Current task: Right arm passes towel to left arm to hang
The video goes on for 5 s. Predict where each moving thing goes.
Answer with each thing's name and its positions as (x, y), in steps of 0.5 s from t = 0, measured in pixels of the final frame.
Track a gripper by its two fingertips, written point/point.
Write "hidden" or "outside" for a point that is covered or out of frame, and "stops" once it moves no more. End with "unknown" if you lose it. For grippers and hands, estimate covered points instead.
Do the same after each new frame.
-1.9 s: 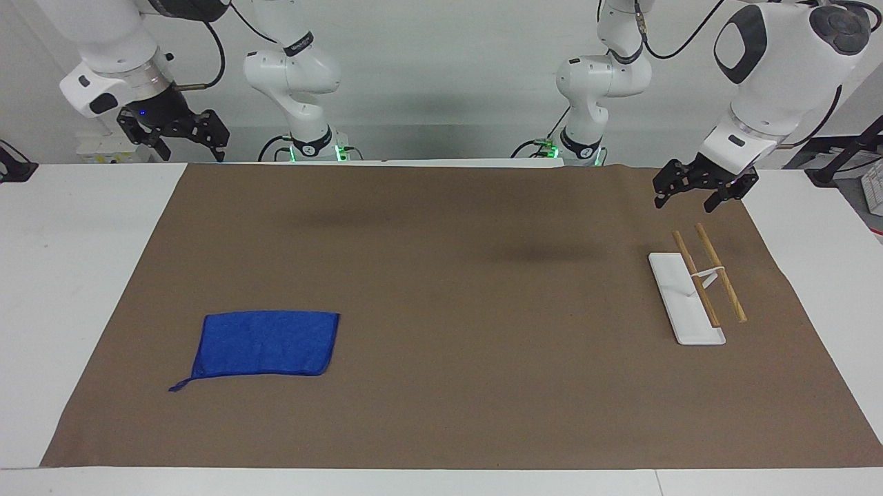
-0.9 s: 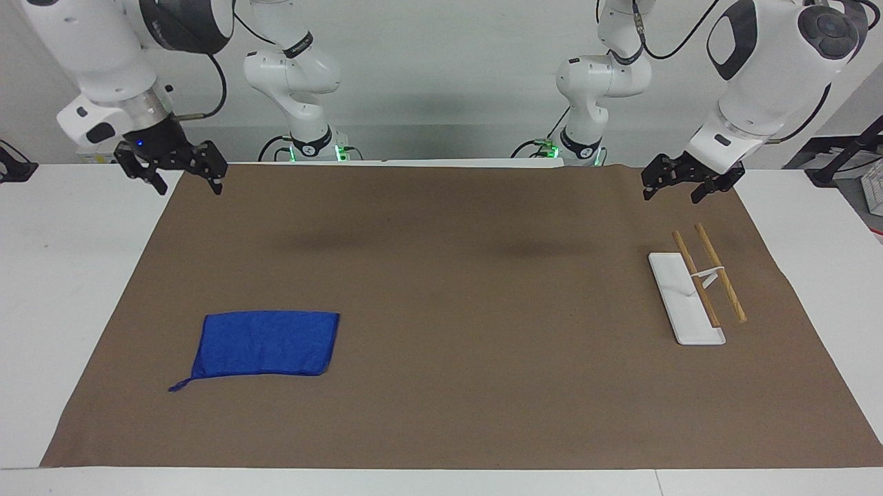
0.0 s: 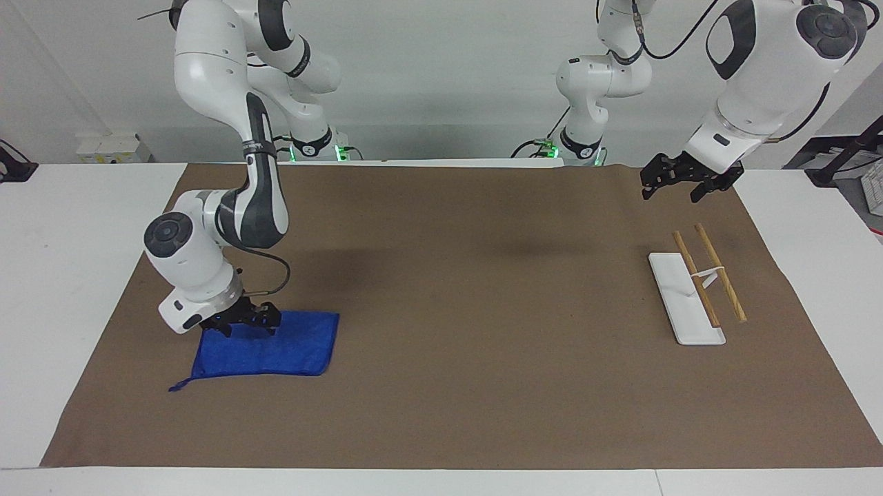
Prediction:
blue towel: (266, 343) (266, 343) (266, 343) (266, 341) (275, 339) (303, 337) (351, 319) (415, 289) (467, 261) (477, 258) (479, 260)
robot's left gripper: (648, 196)/(692, 198) (647, 195)/(691, 197) (645, 195)/(690, 197) (645, 195)/(690, 197) (645, 195)/(690, 197) (645, 195)/(690, 197) (648, 197)/(692, 198) (595, 221)/(628, 211) (542, 248)/(546, 221) (533, 278)/(528, 249) (505, 279)/(500, 253)
robot's right gripper: (230, 334)/(272, 332) (235, 340)/(273, 337) (241, 341)/(275, 337) (243, 339)/(271, 336) (258, 336)/(261, 335) (288, 326)/(290, 326) (337, 307)/(339, 308) (393, 274)/(394, 275) (453, 252)/(453, 254) (467, 247)/(468, 248) (471, 250)/(471, 251)

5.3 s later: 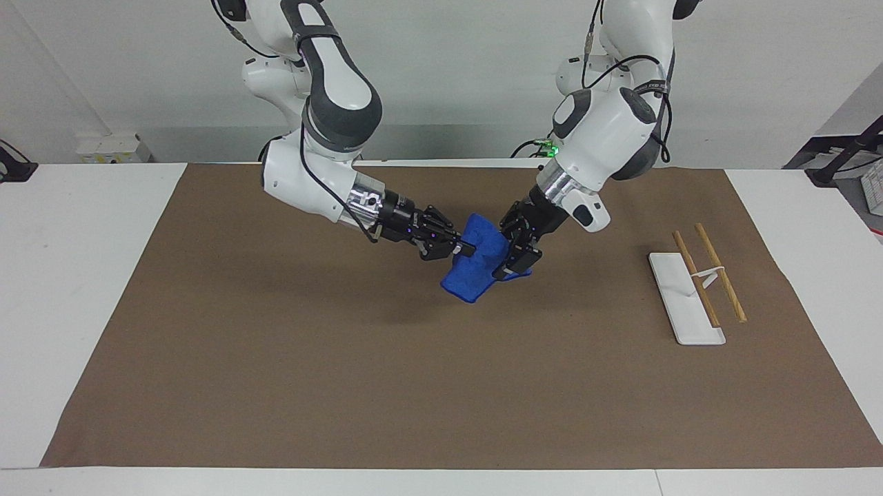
blue towel: (480, 259) (480, 259) (480, 260) (481, 260) (480, 260) (480, 262) (481, 262) (489, 273) (528, 300) (563, 294) (657, 250)
robot's left gripper: (498, 278)/(493, 254) (500, 279)/(496, 259) (507, 282)/(503, 265) (518, 287)/(515, 270) (516, 286)/(513, 272) (512, 283)/(511, 274) (510, 277)/(510, 277) (510, 277)/(510, 276) (527, 283)/(526, 282) (579, 282)/(578, 281) (685, 231)/(685, 230)
robot's right gripper: (473, 249)/(473, 251) (473, 249)/(473, 251) (473, 249)/(473, 251) (472, 249)/(473, 251) (472, 251)/(472, 252) (472, 251)/(472, 252) (472, 250)/(472, 253) (453, 250)/(462, 265) (341, 287)/(375, 295) (184, 251)/(230, 259) (148, 157)/(203, 163)

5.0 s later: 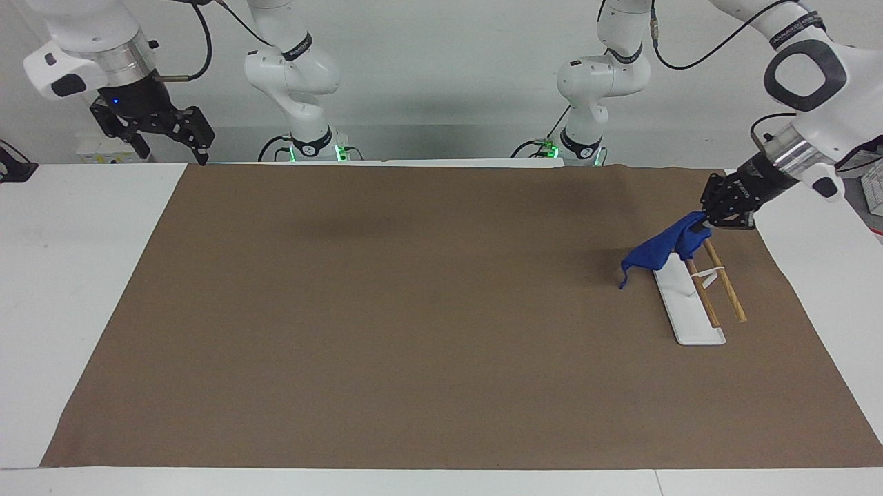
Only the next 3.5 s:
blue towel: (666, 245) (708, 249) (721, 260) (711, 266) (696, 273) stops
robot's left gripper: (696, 229)/(695, 228) (753, 232)/(753, 231) (772, 249)/(772, 249) (770, 252)/(771, 249) (771, 254)/(785, 237) (732, 251)/(762, 241) (673, 229)/(718, 225) (674, 219)/(721, 216)
robot's right gripper: (147, 154)/(202, 160) (155, 166)/(210, 171) stops

